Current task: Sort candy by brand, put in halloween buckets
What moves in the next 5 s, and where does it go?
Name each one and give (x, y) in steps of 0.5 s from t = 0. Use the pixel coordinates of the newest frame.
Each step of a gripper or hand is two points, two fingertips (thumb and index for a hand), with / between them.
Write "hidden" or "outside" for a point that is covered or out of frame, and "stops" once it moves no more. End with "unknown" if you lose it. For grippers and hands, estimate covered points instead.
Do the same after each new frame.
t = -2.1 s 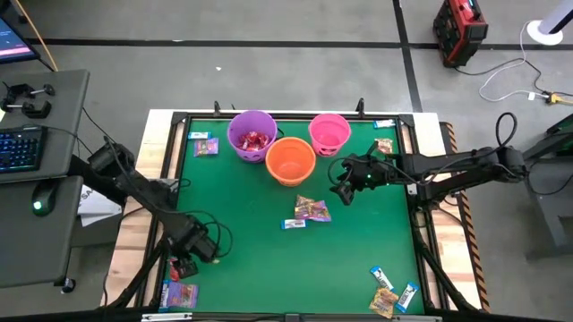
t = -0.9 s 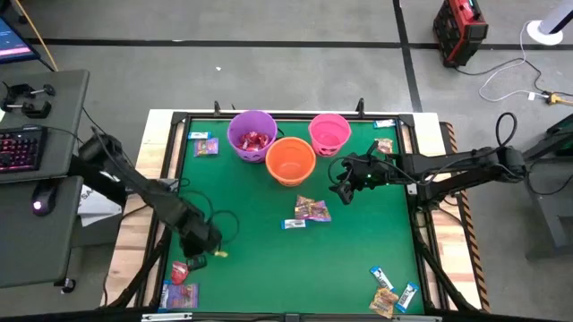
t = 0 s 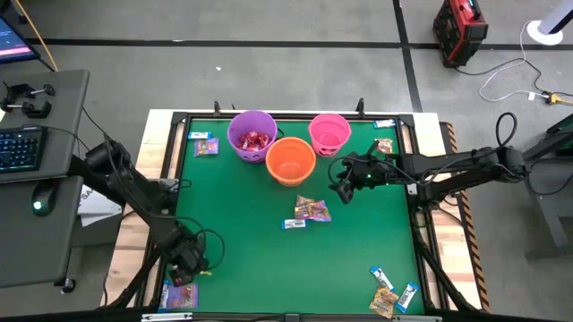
red candy packet: (179, 272) (181, 275) (220, 210) (240, 137) (254, 140) stops
blue and white candy bar: (294, 224) (294, 224) (294, 224) (294, 224) (294, 224) (294, 224) hidden hidden hidden hidden (289, 146)
robot's left gripper: (171, 260)/(175, 275) (172, 261)/(175, 273) (217, 223)/(217, 224) (240, 126)/(241, 126) (244, 129)/(251, 135) (238, 113)/(245, 120) (237, 112)/(244, 119) (237, 107)/(243, 114) (218, 91)/(216, 102) (200, 89)/(196, 101) (208, 97)/(205, 109)
robot's right gripper: (329, 186)/(336, 177) (329, 186)/(336, 176) (328, 185)/(335, 176) (318, 161)/(326, 155) (314, 157)/(321, 150) (309, 212)/(310, 195) (298, 234)/(292, 219) (293, 232)/(289, 218) (293, 229)/(292, 223) (284, 218)/(284, 217) (292, 148)/(292, 148)

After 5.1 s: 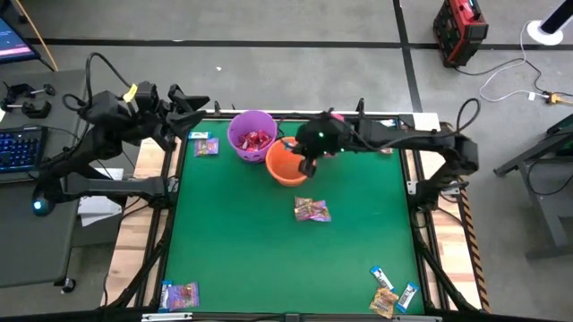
blue and white candy bar: (289, 146) (290, 160) (296, 169) stops
blue and white candy bar: (200, 135) (200, 135) (200, 135) (200, 135) (200, 135) (200, 135) (200, 135) (200, 135) (208, 124) (243, 108) (272, 102)
robot's left gripper: (209, 99)/(207, 111) (210, 99)/(208, 111) (230, 98)/(235, 105) (204, 101)/(213, 107) (199, 122)/(206, 129) (199, 127)/(203, 134) (199, 131)/(204, 137) (199, 135)/(202, 141) (203, 123)/(203, 124) (225, 91)/(225, 92) (283, 117)/(283, 117)
robot's right gripper: (293, 151)/(293, 151) (287, 157)/(290, 153) (288, 153)/(297, 141) (297, 153)/(305, 141) (297, 164)/(305, 152) (297, 168)/(305, 156) (297, 168)/(305, 156) (297, 166)/(306, 155) (298, 165)/(306, 153) (304, 151)/(313, 139) (312, 148)/(321, 136)

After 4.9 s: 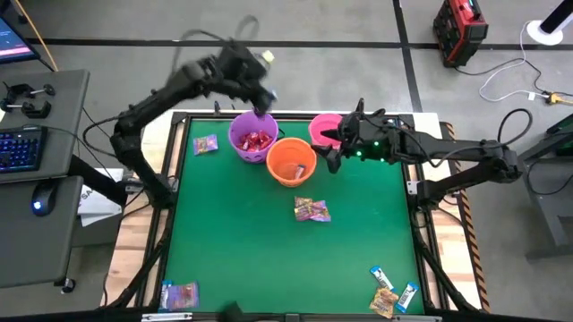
blue and white candy bar: (270, 96) (276, 129) (283, 162) (285, 170) stops
robot's left gripper: (272, 98)/(273, 99) (298, 159)/(299, 161) (292, 155)/(296, 163) (252, 109)/(257, 120) (230, 95)/(235, 106) (232, 96)/(237, 106) (231, 97)/(236, 107) (230, 103)/(235, 112) stops
robot's right gripper: (312, 146)/(321, 134) (313, 152)/(321, 139) (313, 151)/(321, 138) (324, 119)/(338, 117) (368, 99)/(381, 108) (376, 120)/(387, 129) (379, 119)/(389, 128) (375, 126)/(387, 132) (373, 138)/(386, 140) (374, 127)/(386, 132) (372, 127)/(385, 132)

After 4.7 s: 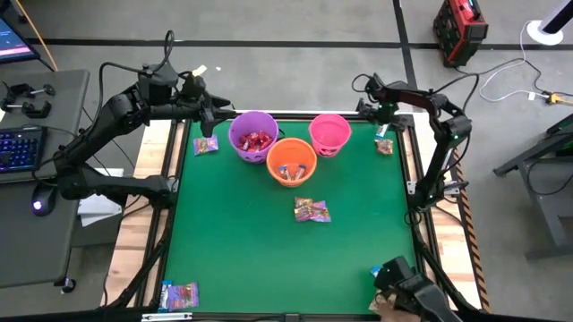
blue and white candy bar: (382, 130) (381, 129) (377, 133) (372, 118) (301, 134) (294, 163) (291, 170) stops
hand on the right: (379, 297)/(393, 295) (378, 304)/(389, 301) (375, 307)/(384, 306) outside outside outside outside outside outside outside outside
robot's left gripper: (230, 104)/(235, 113) (230, 104)/(235, 112) (229, 104)/(235, 113) (216, 103)/(220, 113) (203, 102)/(207, 113) (204, 104)/(207, 114) (243, 123)/(241, 132) (274, 221)/(274, 232) (270, 228)/(272, 240) (252, 221)/(257, 231) (237, 216)/(244, 223)
robot's right gripper: (374, 125)/(386, 130) (373, 130)/(383, 133) (372, 135)/(372, 135) (370, 118)/(370, 118) (302, 137)/(302, 137) (293, 155)/(296, 153) (302, 173)/(308, 160) (355, 263)/(360, 248) (377, 282)/(388, 269) (380, 276)/(384, 273) (353, 212)/(353, 211)

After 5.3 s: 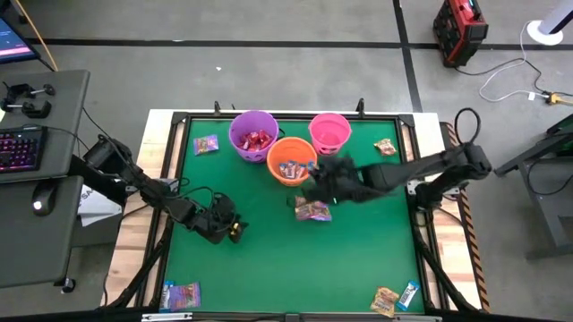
blue and white candy bar: (312, 170) (301, 168) (292, 166) stops
blue and white candy bar: (407, 296) (407, 296) (407, 296) (407, 296) (408, 296) (408, 294) (403, 291) hidden hidden (296, 150) (294, 160)
robot's left gripper: (241, 218)/(248, 225) (246, 223)/(252, 229) (246, 223)/(252, 229) (246, 224)/(252, 231) (246, 225)/(252, 231) (246, 225)/(252, 232) (246, 225)/(252, 232) (246, 225)/(251, 232) (244, 231)/(250, 238) (256, 221)/(257, 227) (237, 184)/(234, 191)
robot's right gripper: (312, 172)/(312, 172) (293, 152)/(300, 147) (321, 217)/(328, 204) (399, 301)/(411, 291) (403, 302)/(417, 293) (410, 302)/(418, 289) (402, 295)/(411, 282) (366, 265)/(372, 256) (351, 235)/(352, 234) (298, 155)/(300, 153) (294, 160)/(303, 151)

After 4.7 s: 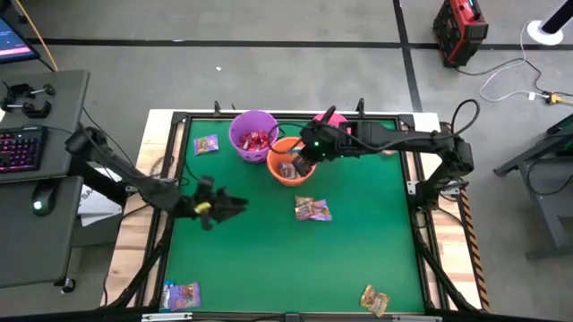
blue and white candy bar: (296, 150) (293, 166) stops
purple candy packet: (308, 211) (308, 211) (308, 211) (308, 211) (306, 211) (306, 211) (308, 206) (313, 194) (319, 182) (320, 155) (324, 128)
robot's left gripper: (248, 203)/(246, 210) (240, 186)/(238, 194) (241, 189)/(239, 197) (241, 188)/(240, 197) (241, 188)/(240, 196) (241, 188)/(240, 196) (241, 188)/(240, 196) (242, 189)/(241, 197) (241, 186)/(240, 194) (240, 145)/(243, 150) (220, 87)/(230, 93)
robot's right gripper: (300, 154)/(303, 151) (302, 182)/(310, 169) (307, 215)/(318, 206) (305, 216)/(315, 212) (308, 216)/(315, 213) (307, 212)/(314, 209) (301, 215)/(310, 212) (314, 213)/(314, 213) (324, 187)/(324, 187) (324, 166)/(324, 166) (329, 125)/(329, 125)

